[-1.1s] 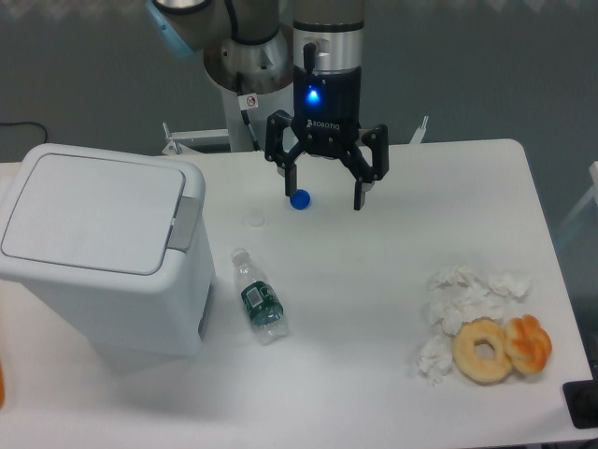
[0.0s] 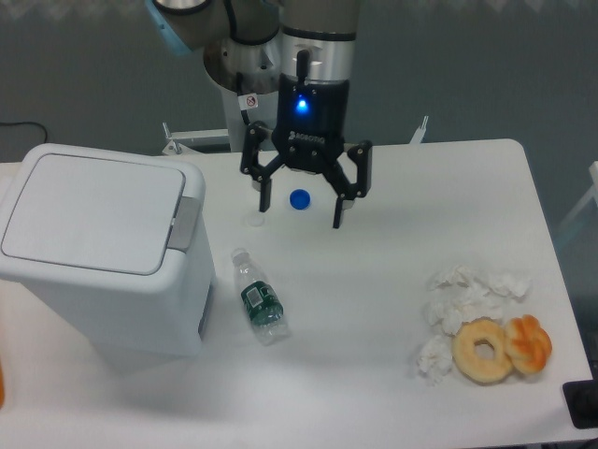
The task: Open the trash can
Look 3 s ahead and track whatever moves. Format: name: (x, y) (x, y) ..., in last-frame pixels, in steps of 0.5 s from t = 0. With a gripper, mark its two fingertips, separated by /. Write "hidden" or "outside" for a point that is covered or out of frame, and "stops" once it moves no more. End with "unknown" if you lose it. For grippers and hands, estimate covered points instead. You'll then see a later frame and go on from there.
white trash can lid: (93, 213) (93, 213) (93, 213) (93, 213) (87, 205) (60, 188) (19, 168)
gripper: (338, 225)/(270, 211) (308, 238)/(238, 224) (274, 245)/(204, 228) (259, 249)/(191, 231) (259, 251)/(192, 233) (259, 251)/(192, 233) (279, 246)/(210, 228)

